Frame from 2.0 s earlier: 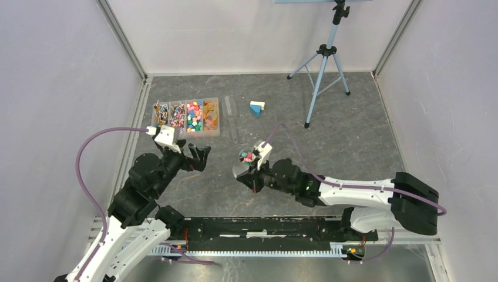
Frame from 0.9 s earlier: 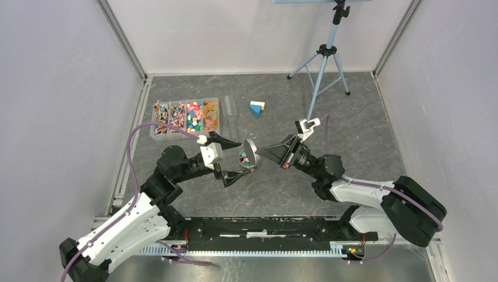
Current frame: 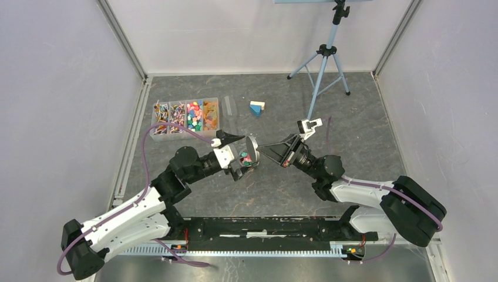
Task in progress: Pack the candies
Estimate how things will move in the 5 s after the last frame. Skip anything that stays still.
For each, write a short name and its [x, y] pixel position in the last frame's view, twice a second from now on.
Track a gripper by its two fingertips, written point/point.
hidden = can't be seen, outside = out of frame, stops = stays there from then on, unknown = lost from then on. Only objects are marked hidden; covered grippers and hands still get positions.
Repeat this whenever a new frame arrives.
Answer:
round silver lid: [252, 150] [253, 149] [255, 147] [253, 149] [247, 157] [248, 157] [244, 156] [231, 160] [219, 165] stops
robot's left gripper: [246, 137]/[257, 161] [248, 138]/[258, 162] [249, 142]/[257, 159] [244, 143]/[253, 166] [207, 129]/[224, 133] [222, 153]/[234, 151] [225, 155]/[236, 153] [226, 156]/[237, 154] [208, 157]/[227, 154] [208, 163]/[228, 164] [210, 164]/[229, 165]
robot's right gripper: [257, 147]/[257, 147] [257, 147]/[257, 147] [258, 148]/[257, 147] [257, 150]/[257, 150] [247, 159]/[247, 159] [248, 158]/[248, 158] [246, 154]/[246, 154] [246, 155]/[246, 155] [250, 151]/[253, 151] [259, 148]/[271, 141] [265, 148]/[278, 140]

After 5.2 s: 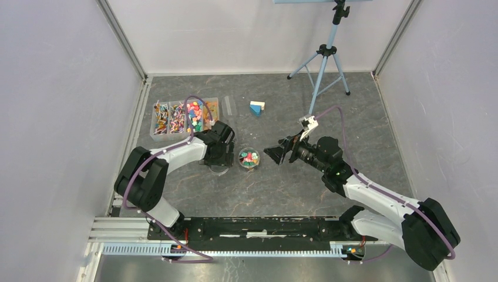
round silver lid: [219, 165] [221, 155] [237, 155] [246, 155] [247, 158] [248, 157] [248, 156] [248, 156] [248, 156] [250, 159] [251, 161]
robot's left gripper: [210, 164]/[228, 165] [212, 153]/[231, 154] [234, 147]/[253, 151] [238, 153]/[256, 158] [238, 154]/[258, 160] [233, 145]/[254, 150] [222, 150]/[237, 150] [232, 153]/[241, 153] [238, 153]/[245, 153] [241, 154]/[245, 154] [242, 159]/[248, 158]
robot's right gripper: [265, 148]/[279, 141] [266, 149]/[280, 141] [273, 149]/[289, 141] [275, 150]/[291, 142] [275, 150]/[291, 142] [274, 150]/[290, 142] [268, 154]/[276, 151] [258, 149]/[262, 147] [257, 152]/[260, 151] [257, 153]/[260, 152] [258, 160]/[264, 157]

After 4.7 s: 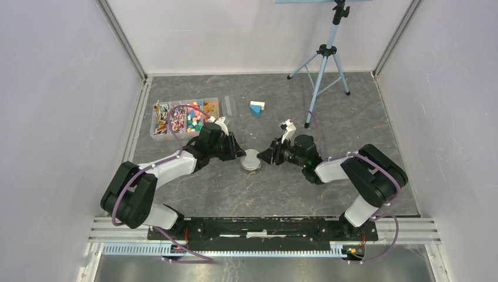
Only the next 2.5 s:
robot's left gripper: [242, 155]/[245, 155] [242, 162]/[249, 160] [243, 169]/[249, 168] [239, 165]/[251, 163] [228, 133]/[247, 134] [203, 131]/[221, 138]
robot's right gripper: [257, 155]/[262, 153] [258, 163]/[264, 160] [259, 163]/[263, 161] [256, 158]/[267, 152] [275, 136]/[294, 125] [303, 134]/[326, 125]

